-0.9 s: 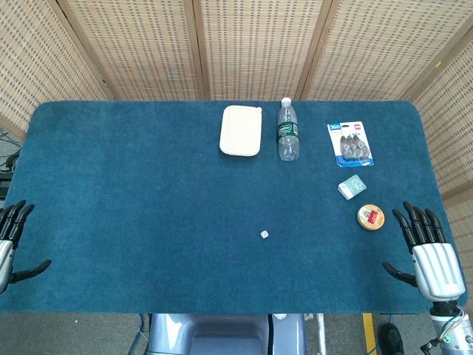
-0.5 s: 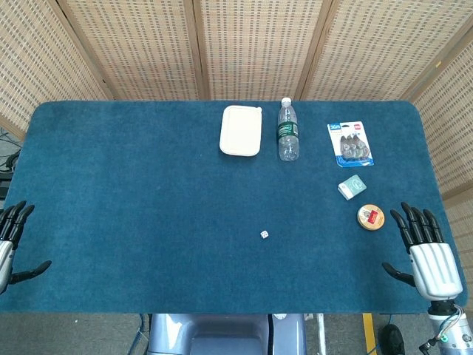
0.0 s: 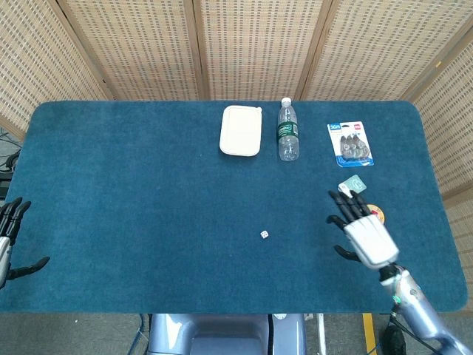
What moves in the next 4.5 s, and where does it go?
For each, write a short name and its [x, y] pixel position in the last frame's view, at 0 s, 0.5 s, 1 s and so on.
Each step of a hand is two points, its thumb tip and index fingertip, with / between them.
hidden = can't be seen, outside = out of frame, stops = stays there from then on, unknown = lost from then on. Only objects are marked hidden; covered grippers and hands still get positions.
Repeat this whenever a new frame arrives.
small white die: [265, 234] [265, 234] [265, 234] [263, 235] [261, 232] [254, 222] [260, 195] hidden hidden [313, 218]
right robot hand: [335, 247]/[327, 220] [291, 249]/[283, 232] [272, 240]/[264, 226] [265, 238]/[259, 230] [263, 235]/[258, 227] [256, 226]/[251, 218] [261, 200]/[256, 189] [269, 193]/[259, 157] [310, 218]/[301, 166] [348, 237]/[345, 186]

